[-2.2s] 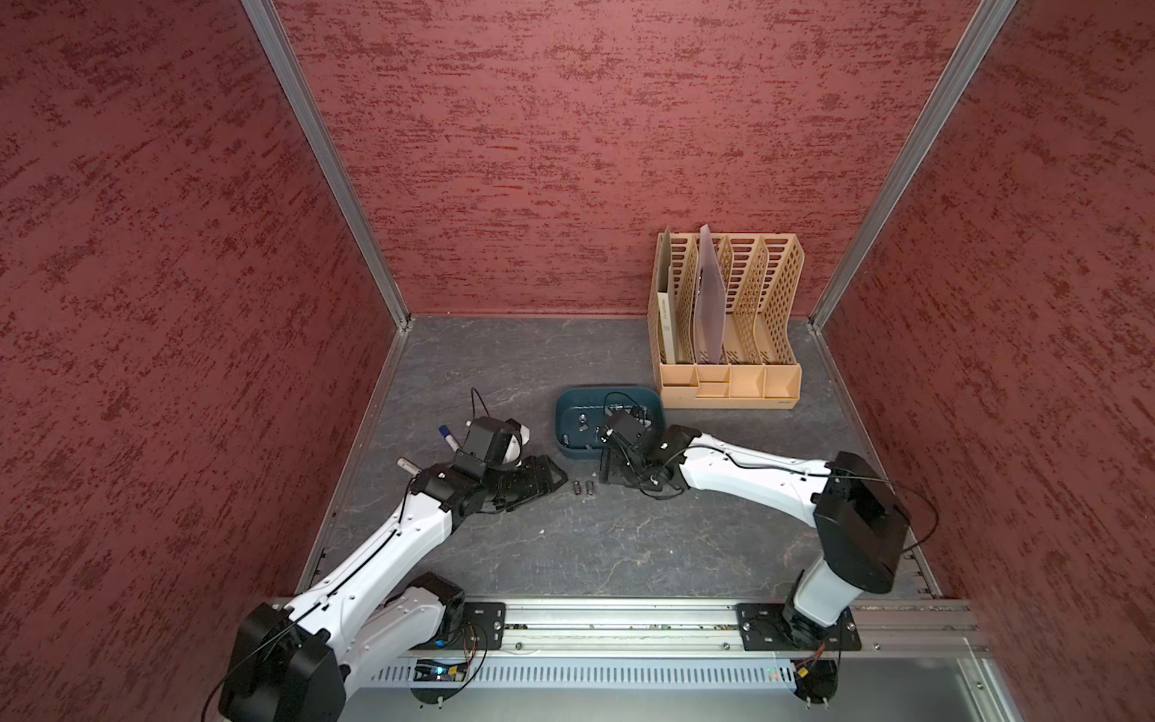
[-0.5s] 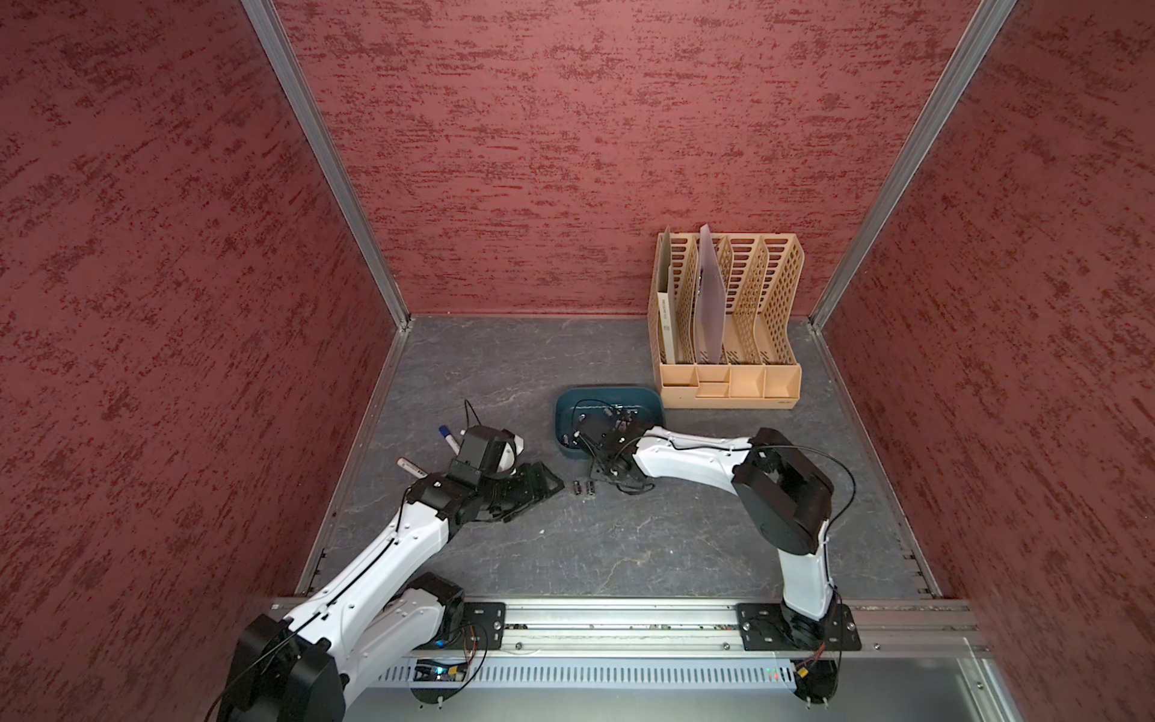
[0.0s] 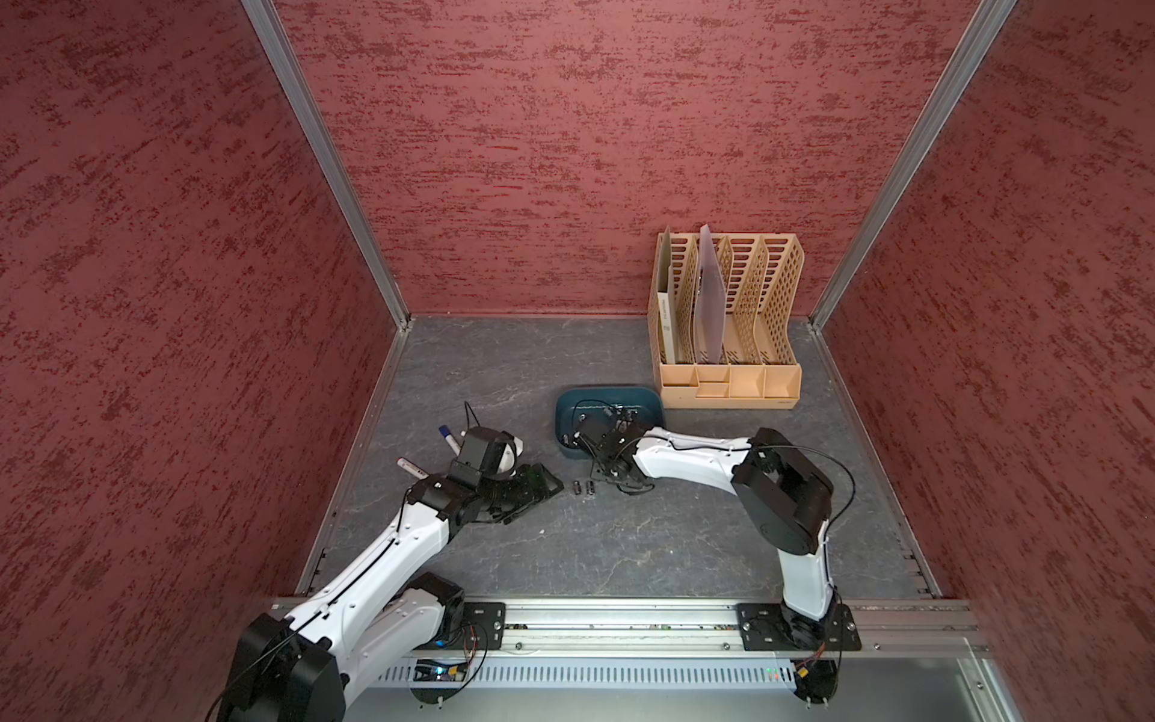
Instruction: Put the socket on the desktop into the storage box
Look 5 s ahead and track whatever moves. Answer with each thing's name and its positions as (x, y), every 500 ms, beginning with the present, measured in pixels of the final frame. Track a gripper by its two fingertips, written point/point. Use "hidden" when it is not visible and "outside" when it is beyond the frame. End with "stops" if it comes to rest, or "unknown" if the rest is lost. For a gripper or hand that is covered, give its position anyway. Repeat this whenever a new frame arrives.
robot's left gripper: (538, 502)/(562, 487) (539, 499)/(563, 485) (543, 498)/(567, 482) (551, 490)/(575, 475) (550, 490)/(574, 475) (548, 495)/(572, 479) (546, 497)/(570, 481) (545, 495)/(569, 479) (544, 476)/(566, 459) (532, 461)/(552, 441) (531, 470)/(551, 449)
robot's right gripper: (604, 467)/(629, 473) (611, 474)/(634, 478) (622, 476)/(646, 481) (613, 479)/(650, 482) (612, 490)/(649, 491) (612, 491)/(643, 494) (617, 493)/(640, 496) (619, 485)/(643, 487) (608, 450)/(632, 452) (590, 422)/(613, 424) (590, 413)/(612, 416)

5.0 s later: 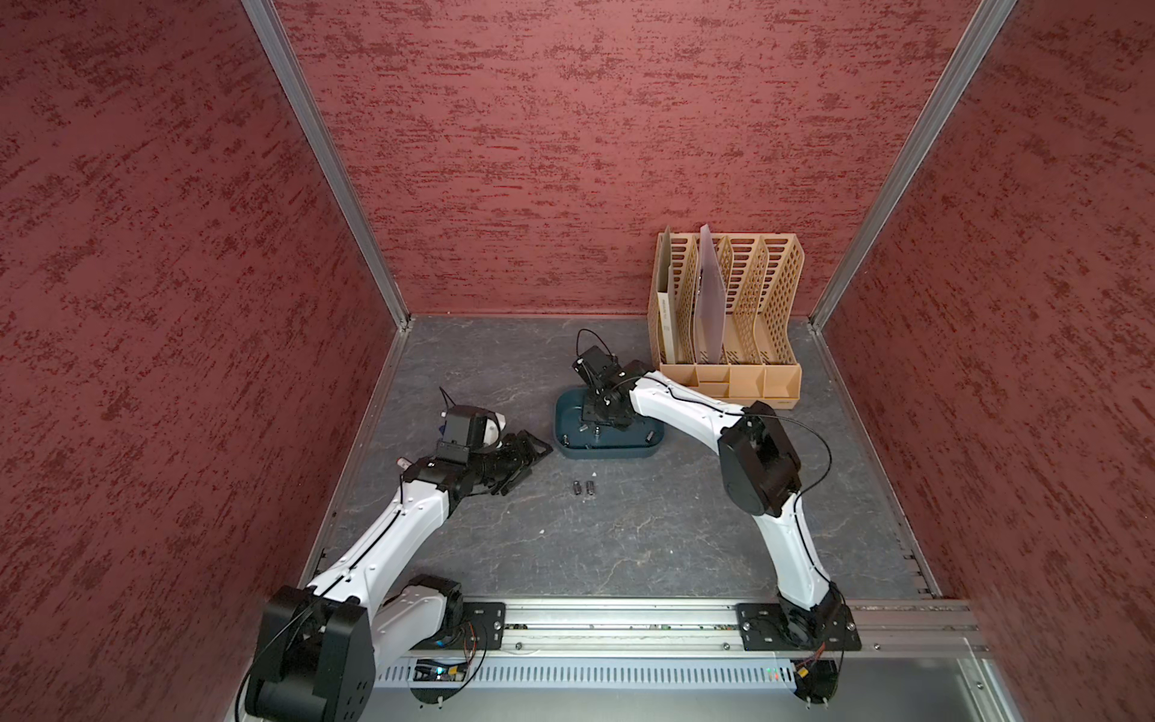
robot's left gripper: (531, 470)/(551, 449) (532, 476)/(552, 456) (534, 484)/(557, 464) (544, 482)/(569, 466) (557, 480)/(581, 468) (566, 484)/(585, 477) (571, 487)/(584, 484) (570, 490)/(580, 488) (572, 489)/(580, 488) (573, 488)/(579, 487) (576, 466)/(582, 465)
robot's right gripper: (590, 413)/(612, 416) (589, 412)/(614, 415) (590, 419)/(618, 421) (607, 438)/(630, 438) (631, 464)/(651, 465) (633, 483)/(652, 483) (630, 493)/(650, 492) (627, 496)/(646, 495) stops

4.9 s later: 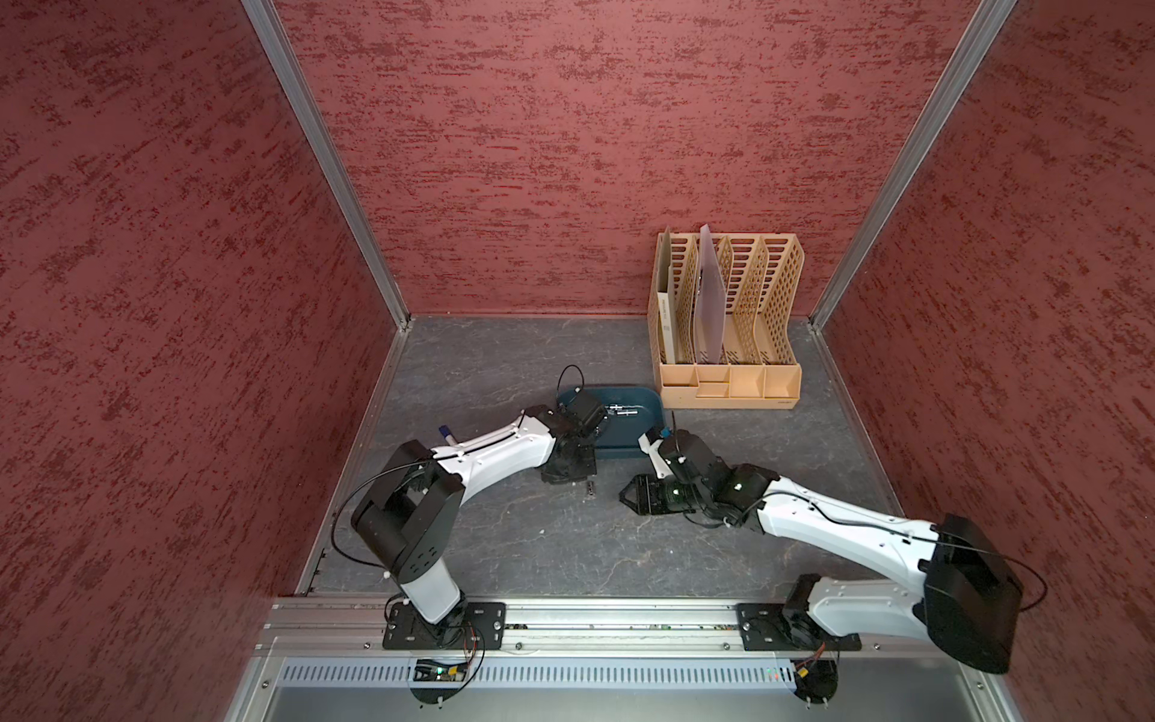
robot's left gripper: (573, 475)/(579, 474) (583, 433)/(590, 431) (578, 412)/(584, 411) (573, 410)/(578, 409) (563, 410)/(583, 409) (562, 405)/(586, 402) (553, 433)/(578, 427) (529, 480)/(555, 469) (526, 498)/(550, 484) stops
robot's right gripper: (619, 499)/(637, 498) (613, 486)/(632, 485) (606, 478)/(624, 478) (606, 478)/(625, 478) (606, 478)/(625, 478) (608, 477)/(627, 478) (604, 476)/(625, 477) (587, 475)/(609, 475) (586, 482)/(609, 481) stops

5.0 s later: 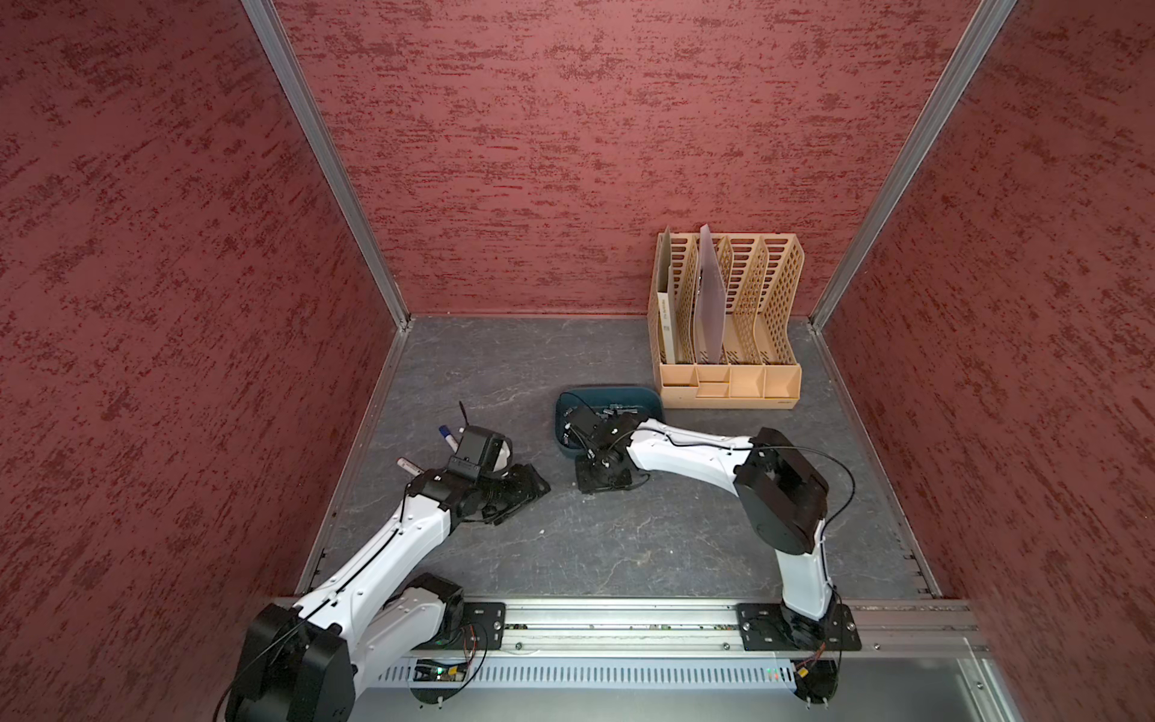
robot's left gripper: (525, 504)/(549, 489) (524, 506)/(548, 490) (524, 504)/(547, 489) (528, 502)/(551, 485) (541, 493)/(564, 477) (558, 479)/(581, 464) (561, 478)/(584, 463) (561, 478)/(584, 463) (558, 478)/(581, 463) (553, 475)/(575, 460) (523, 453)/(560, 432)
robot's right gripper: (585, 486)/(601, 485) (585, 489)/(598, 487) (587, 488)/(595, 487) (592, 483)/(600, 483) (602, 461)/(610, 460) (634, 422)/(641, 423) (648, 417)/(655, 417) (649, 417)/(656, 417) (646, 416)/(660, 416) (645, 414)/(661, 414) (642, 412)/(685, 414)

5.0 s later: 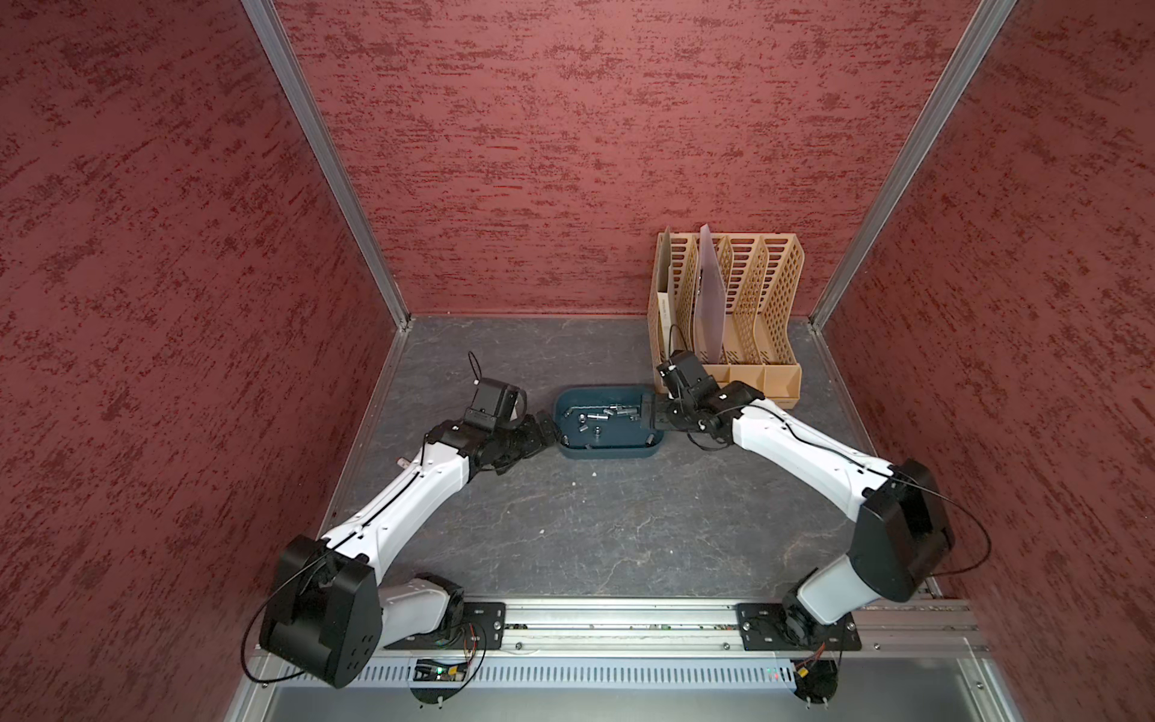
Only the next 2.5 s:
robot's left gripper: (523, 453)/(560, 432) (466, 407)/(511, 396) (425, 430)/(469, 417) (441, 411)/(483, 404) (447, 405)/(489, 400) unknown
robot's right gripper: (642, 412)/(685, 414) (698, 392)/(747, 396) (741, 404)/(793, 413) (742, 409)/(789, 414) (735, 398)/(779, 399) unknown

